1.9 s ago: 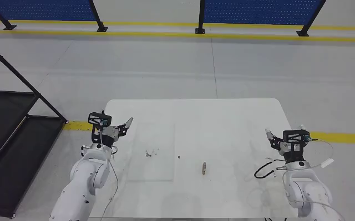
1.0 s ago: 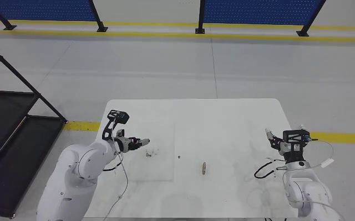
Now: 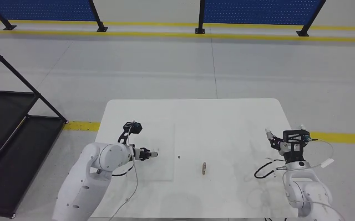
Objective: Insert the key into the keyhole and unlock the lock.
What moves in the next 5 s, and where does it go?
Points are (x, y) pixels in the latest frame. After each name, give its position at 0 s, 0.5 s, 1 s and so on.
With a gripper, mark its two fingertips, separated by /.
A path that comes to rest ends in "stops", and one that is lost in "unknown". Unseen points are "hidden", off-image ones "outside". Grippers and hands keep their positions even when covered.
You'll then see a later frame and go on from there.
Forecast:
robot's left gripper: (132, 151)/(159, 154) (142, 154)/(153, 156) (145, 156)/(152, 157) (146, 155)/(152, 156) (149, 154)/(149, 154) (151, 150)/(151, 150) (148, 153)/(148, 153) (144, 156)/(144, 156) stops
robot's right gripper: (264, 129)/(302, 127) (264, 129)/(302, 127) (264, 129)/(302, 127) (264, 129)/(302, 127) (264, 129)/(302, 127) (264, 129)/(302, 127) (264, 129)/(302, 127) (264, 129)/(302, 127) (264, 129)/(302, 127) (250, 130)/(287, 124) (216, 147)/(247, 134)

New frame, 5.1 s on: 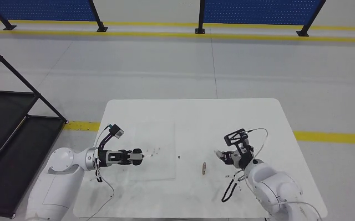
brass padlock: (204, 169) (204, 169) hidden hidden hidden hidden hidden hidden (200, 162) (200, 159) (202, 154)
robot's right gripper: (213, 152)/(243, 139) (204, 160)/(233, 151) (202, 162)/(231, 151) (193, 169)/(224, 159) (191, 173)/(221, 163) (189, 173)/(217, 163) (197, 171)/(207, 168) (201, 169)/(202, 169) (200, 163)/(201, 163) (198, 158)/(198, 158) (198, 157)/(198, 157)

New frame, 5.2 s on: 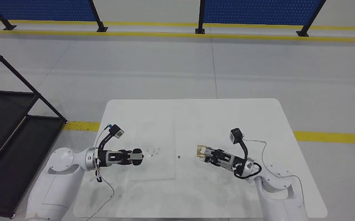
small silver key: (145, 156) (145, 156) (145, 156) (145, 156) (157, 158) (174, 160) (178, 157) (179, 157) (185, 157) (189, 158) (189, 159)
brass padlock: (202, 151) (201, 158) stops
robot's left gripper: (144, 156)/(144, 156) (144, 156)/(144, 156) (144, 156)/(144, 156) (144, 156)/(144, 156) (155, 158)/(155, 158) (175, 161)/(175, 161) (178, 157)/(177, 157) (178, 157)/(177, 157) (185, 158)/(185, 158) (188, 159)/(188, 159) (189, 159)/(189, 159)
robot's right gripper: (200, 151)/(200, 151) (198, 157)/(198, 158) stops

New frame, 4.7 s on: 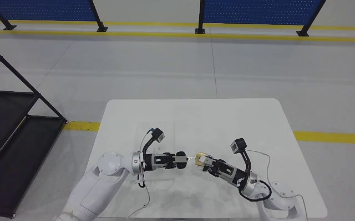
small silver key: (189, 159) (190, 159) (190, 160) (188, 159) (184, 155) (179, 149) (176, 143) (177, 140) (176, 142) (175, 145) (175, 151)
robot's left gripper: (188, 159)/(188, 159) (189, 160)/(189, 159) (189, 161)/(189, 161) (189, 160)/(189, 160) (181, 159)/(181, 159) (177, 148)/(177, 148) (175, 144)/(175, 145) (176, 143)/(176, 144) (173, 144)/(173, 144) (175, 146)/(175, 146) (174, 151)/(174, 151)

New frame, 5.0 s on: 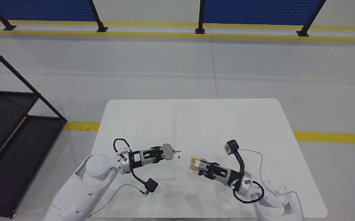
small silver key: (175, 151) (176, 162) (177, 165) (176, 166) (175, 166) (176, 167) (177, 166) (178, 168) stops
brass padlock: (197, 164) (192, 166) (191, 166) (191, 166) (191, 166) (190, 167) (190, 168) (190, 168) (191, 169) stops
robot's left gripper: (174, 151)/(174, 151) (175, 162)/(175, 162) (176, 164)/(176, 165) (176, 164)/(176, 164) (175, 166)/(175, 166) (176, 167)/(176, 167) (176, 166)/(176, 166) (177, 167)/(177, 167) (178, 168)/(178, 168) stops
robot's right gripper: (194, 163)/(194, 164) (190, 165)/(190, 165) (188, 166)/(188, 166) (189, 164)/(189, 164) (188, 165)/(188, 166) (187, 166)/(187, 166) (187, 167)/(187, 167) (186, 168)/(186, 168) (185, 169)/(185, 169) (184, 171)/(184, 172) (184, 172)/(184, 172)

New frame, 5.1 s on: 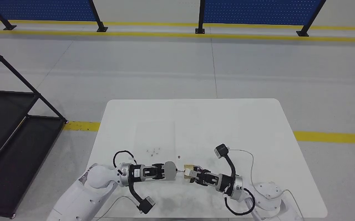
small silver key: (178, 171) (177, 169) (177, 170) (177, 170) (178, 171) (178, 169) (177, 166) (177, 163) stops
brass padlock: (190, 172) (190, 172) (190, 172) (191, 171) (190, 171) (191, 169) (193, 166) stops
robot's left gripper: (177, 170)/(177, 170) (177, 169)/(177, 169) (177, 169)/(177, 169) (177, 169)/(177, 169) (177, 170)/(177, 170) (177, 168)/(177, 168) (177, 165)/(177, 165) (177, 162)/(177, 162) stops
robot's right gripper: (184, 172)/(184, 172) (184, 172)/(184, 172) (184, 172)/(184, 172) (185, 171)/(185, 171) (184, 171)/(185, 171) (185, 169)/(185, 169) (187, 164)/(187, 164) stops

